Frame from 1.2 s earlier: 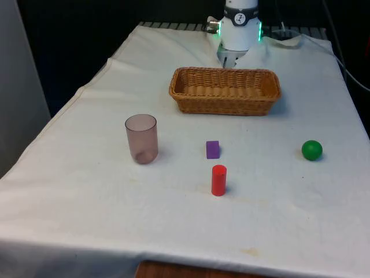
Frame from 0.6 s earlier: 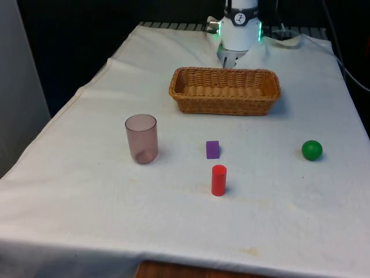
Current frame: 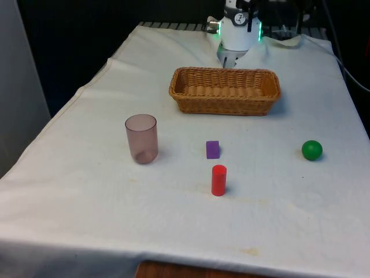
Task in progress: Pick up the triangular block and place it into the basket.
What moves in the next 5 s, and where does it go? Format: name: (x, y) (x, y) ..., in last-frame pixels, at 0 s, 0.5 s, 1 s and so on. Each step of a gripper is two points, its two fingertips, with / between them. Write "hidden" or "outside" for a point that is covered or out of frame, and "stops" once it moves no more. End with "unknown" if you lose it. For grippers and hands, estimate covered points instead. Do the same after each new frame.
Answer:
purple block: (213, 149) (213, 149) (213, 149) (213, 149) (213, 149) (213, 149) (214, 145) (215, 138) (217, 128) (221, 104) (223, 91)
black robot gripper: (249, 32)/(298, 34) (233, 55)/(280, 57) (214, 73)/(259, 76) (196, 98)/(240, 101) (191, 120)/(233, 122) (194, 136)/(234, 137) (198, 140)/(232, 141) (204, 137)/(228, 138) (209, 130)/(226, 130) (213, 107)/(229, 106) (215, 94)/(231, 94)

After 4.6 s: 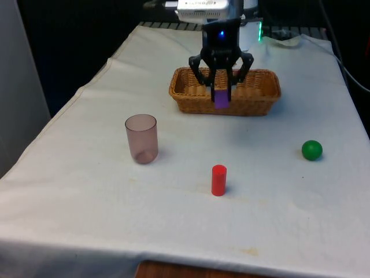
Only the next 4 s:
purple block: (221, 99) (223, 90) (224, 80) (225, 71) (223, 79) (223, 86) (232, 85) (234, 90) (233, 94)
black robot gripper: (213, 102)/(230, 101) (215, 93)/(231, 92) (217, 83)/(232, 82) (219, 74)/(233, 73) (216, 81)/(230, 81) (214, 88)/(230, 88) (211, 88)/(238, 88) (207, 87)/(241, 87) (207, 84)/(241, 83)

